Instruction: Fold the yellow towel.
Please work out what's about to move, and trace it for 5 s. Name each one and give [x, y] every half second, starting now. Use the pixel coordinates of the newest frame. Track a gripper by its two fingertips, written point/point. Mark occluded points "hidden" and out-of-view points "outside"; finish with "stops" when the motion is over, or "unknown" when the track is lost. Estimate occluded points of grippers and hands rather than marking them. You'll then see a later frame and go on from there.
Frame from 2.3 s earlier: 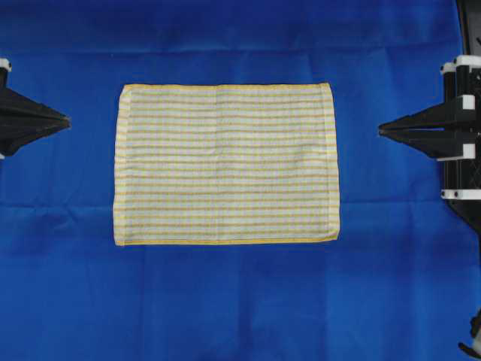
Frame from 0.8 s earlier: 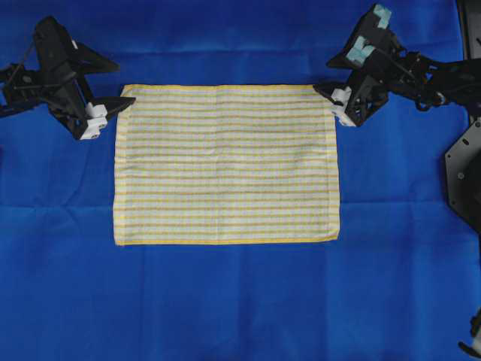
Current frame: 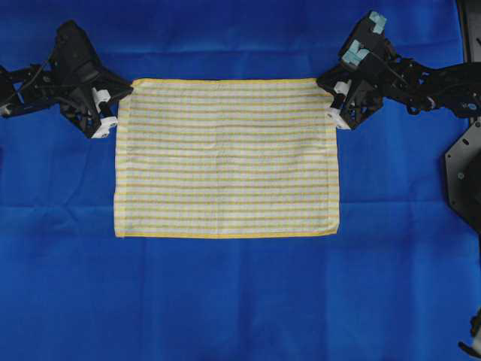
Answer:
yellow striped towel: [227, 158] [227, 153] [227, 153] [227, 170] [226, 191] stops
robot's left gripper: [126, 87]/[128, 92] [124, 80]/[126, 84] [125, 82]/[127, 87] [122, 126]/[123, 131] [110, 178]/[110, 183] [123, 188]/[123, 193] [123, 189]/[122, 202] [121, 171]/[119, 209] [124, 131]/[129, 167] [126, 139]/[132, 171] [123, 157]/[124, 161]
robot's right gripper: [321, 82]/[326, 77] [324, 74]/[329, 68] [326, 74]/[330, 69] [328, 118]/[332, 112] [329, 171]/[332, 164] [329, 189]/[331, 182] [331, 201]/[332, 192] [327, 207]/[334, 170] [320, 159]/[335, 128] [319, 165]/[335, 135] [329, 158]/[331, 152]

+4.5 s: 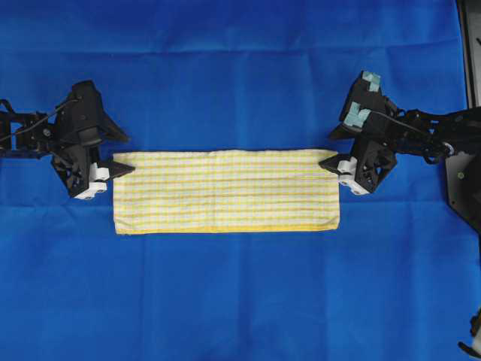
yellow striped towel: [226, 192] [226, 190] [225, 186] [226, 171] [226, 151] [232, 147] [254, 137] [275, 137] [294, 137] [306, 138] [299, 139]
robot's left gripper: [126, 139]/[132, 171] [123, 156]/[124, 162] [121, 157]/[121, 161] [119, 144]/[120, 148] [114, 138]/[115, 143] [138, 182]/[137, 188] [197, 231]/[196, 236] [279, 250]/[278, 255] [300, 254]/[299, 260] [325, 255]/[324, 261] [323, 253]/[322, 259]
robot's right gripper: [319, 165]/[335, 135] [329, 158]/[331, 152] [328, 157]/[331, 151] [337, 150]/[339, 144] [344, 145]/[345, 138] [321, 96]/[324, 90] [304, 44]/[308, 39] [294, 25]/[298, 19] [294, 24]/[298, 19] [305, 23]/[309, 18] [296, 24]/[300, 18]

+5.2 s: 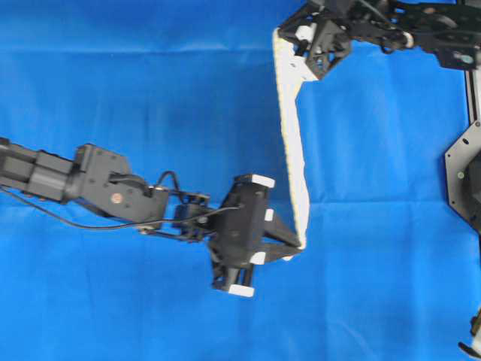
yellow striped towel: [292, 138] [258, 147] [252, 152] [233, 158] [229, 160] [229, 160] [229, 160] [229, 160] [229, 160] [229, 158] [229, 152]
robot's left gripper: [304, 248]/[303, 254] [249, 247]/[248, 252] [243, 249]/[242, 254] [239, 232]/[232, 273] [208, 194]/[204, 232] [197, 152]/[196, 193] [197, 133]/[199, 174] [192, 52]/[206, 89] [194, 41]/[211, 71] [203, 51]/[211, 64] [206, 56]/[208, 60]
robot's right gripper: [280, 28]/[284, 23] [243, 31]/[247, 26] [234, 40]/[238, 34] [223, 55]/[240, 28] [251, 56]/[269, 23] [291, 100]/[303, 62] [287, 99]/[300, 62] [271, 61]/[292, 31] [257, 64]/[280, 38] [262, 63]/[275, 51] [266, 59]/[270, 54]

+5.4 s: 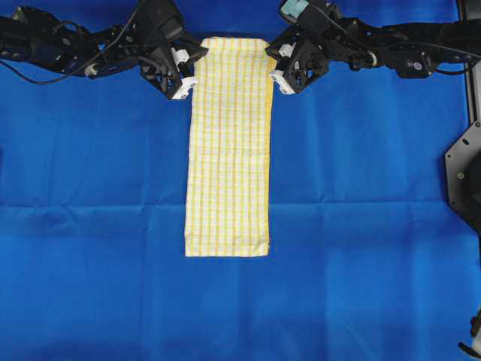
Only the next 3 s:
yellow striped towel: [229, 147] [229, 156] [228, 173] [227, 195] [227, 200] stops
robot's left gripper: [203, 49]/[205, 53] [198, 52]/[201, 56] [197, 127]/[198, 132] [192, 206]/[191, 211] [196, 228]/[196, 233] [194, 229]/[193, 236] [173, 203]/[169, 238]
robot's right gripper: [268, 49]/[272, 45] [267, 52]/[271, 47] [267, 125]/[270, 119] [265, 195]/[266, 188] [258, 223]/[260, 215] [257, 228]/[259, 219] [268, 236]/[272, 194]

